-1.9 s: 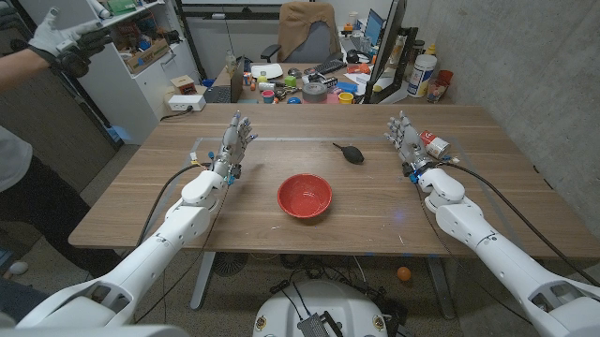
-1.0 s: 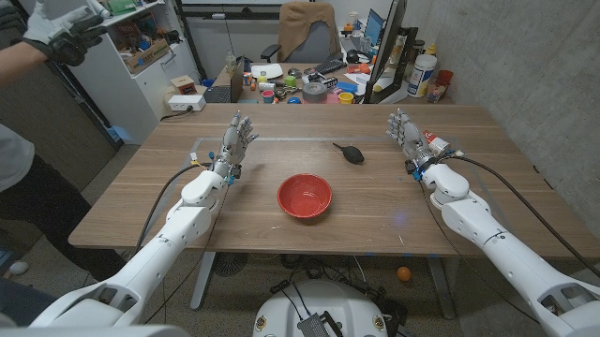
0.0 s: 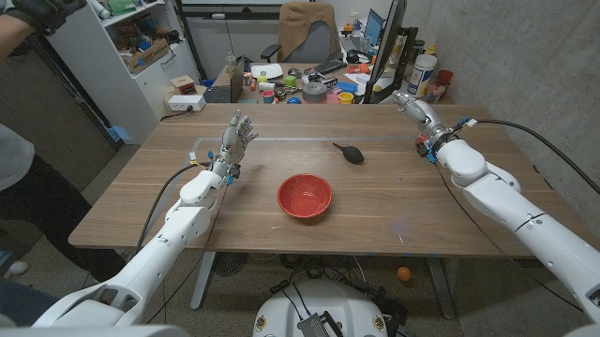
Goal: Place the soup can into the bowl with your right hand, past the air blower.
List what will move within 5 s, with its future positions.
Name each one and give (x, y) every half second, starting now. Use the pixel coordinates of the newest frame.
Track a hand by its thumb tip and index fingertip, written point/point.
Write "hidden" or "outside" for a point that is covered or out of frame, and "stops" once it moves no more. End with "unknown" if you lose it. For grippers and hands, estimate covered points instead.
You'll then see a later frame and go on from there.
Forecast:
right robot hand: (396, 92)/(394, 95) (396, 78)/(398, 75) (407, 66)/(409, 59) (425, 60)/(428, 45) (438, 59)/(441, 37) (440, 62)/(444, 36) (437, 67)/(452, 31) (425, 77)/(454, 51) (425, 85)/(456, 64) (425, 96)/(454, 76) (419, 108)/(447, 91)
gloved human hand: (42, 0)/(80, 0) outside outside outside outside outside outside outside (94, 0)/(134, 0) (89, 0)/(146, 7) (77, 0)/(152, 20)

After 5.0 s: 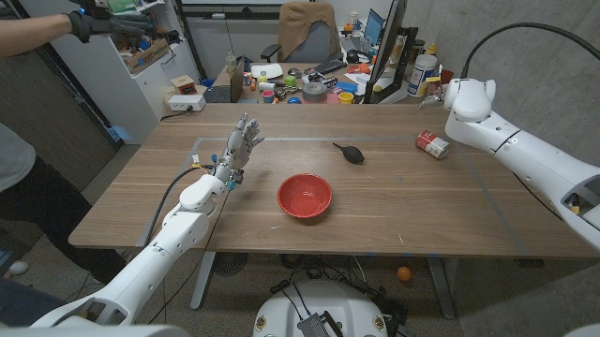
red and white soup can: (433, 144) (433, 144) (433, 144) (433, 144) (433, 144) (433, 145) (433, 148) (432, 150) (431, 146) (427, 136) (421, 126)
right robot hand: (419, 108)/(447, 91) (419, 117)/(447, 101) (419, 127)/(446, 111) (416, 134)/(443, 120) (414, 143)/(442, 128) (418, 146)/(444, 133) (419, 153)/(440, 138) (419, 156)/(437, 141) (417, 152)/(436, 138) (413, 139)/(430, 125) (407, 132)/(422, 114)
gloved human hand: (77, 0)/(152, 20) (75, 0)/(154, 27) (73, 1)/(156, 35) (78, 5)/(155, 42) (82, 14)/(156, 51) (87, 19)/(160, 59) (93, 20)/(156, 69) (94, 19)/(150, 73) (89, 12)/(142, 66) (72, 2)/(134, 52) (71, 0)/(118, 45)

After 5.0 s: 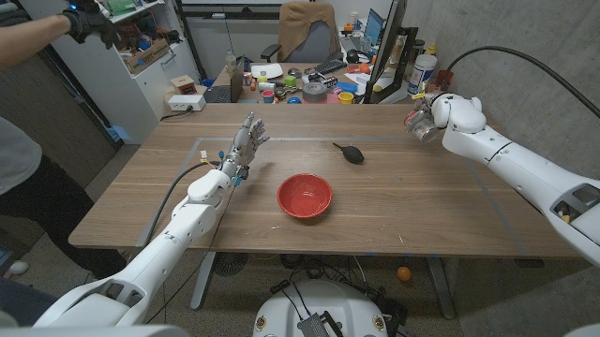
red and white soup can: (421, 126) (406, 119) (385, 113) (363, 111) (342, 113) (321, 119) (306, 131) (296, 144) (296, 154) (296, 163) (294, 172)
right robot hand: (407, 132)/(422, 114) (390, 125)/(402, 106) (370, 121)/(378, 101) (349, 120)/(353, 96) (328, 124)/(328, 98) (308, 132)/(304, 105) (293, 145)/(286, 119) (285, 159)/(275, 134) (285, 169)/(275, 145) (285, 177)/(276, 154) (282, 185)/(274, 163)
gloved human hand: (71, 0)/(118, 45) (63, 0)/(98, 35) (50, 0)/(74, 25) (24, 0)/(46, 21) outside outside outside outside outside outside outside

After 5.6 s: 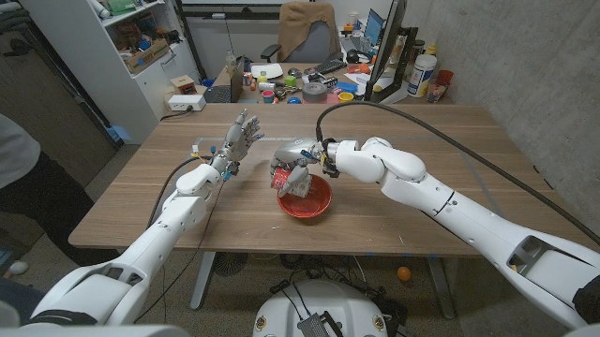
right robot hand: (279, 195)/(272, 173) (279, 197)/(272, 176) (279, 198)/(270, 177) (279, 198)/(267, 177) (280, 196)/(265, 174) (284, 192)/(267, 170) (289, 189)/(272, 165) (287, 189)/(276, 162) (284, 180)/(278, 155) (280, 166)/(278, 144) (279, 150)/(278, 129)
gloved human hand: outside outside outside (0, 33)/(8, 69) (0, 29)/(18, 64) (1, 25)/(27, 58) (3, 22)/(32, 53) (3, 16)/(31, 46) (2, 10)/(29, 35) (1, 3)/(28, 19) outside

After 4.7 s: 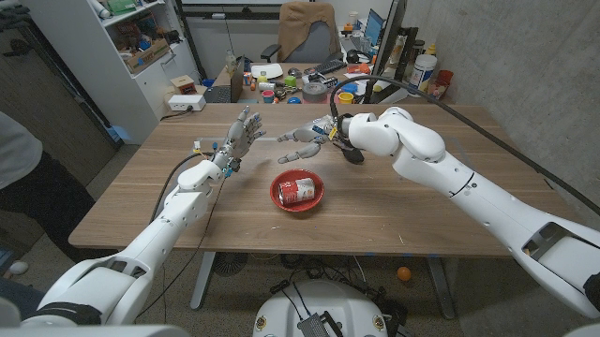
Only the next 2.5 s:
right robot hand: (278, 161)/(277, 139) (279, 143)/(279, 121) (279, 125)/(280, 103) (281, 110)/(285, 86) (282, 97)/(288, 73) (282, 89)/(291, 65)

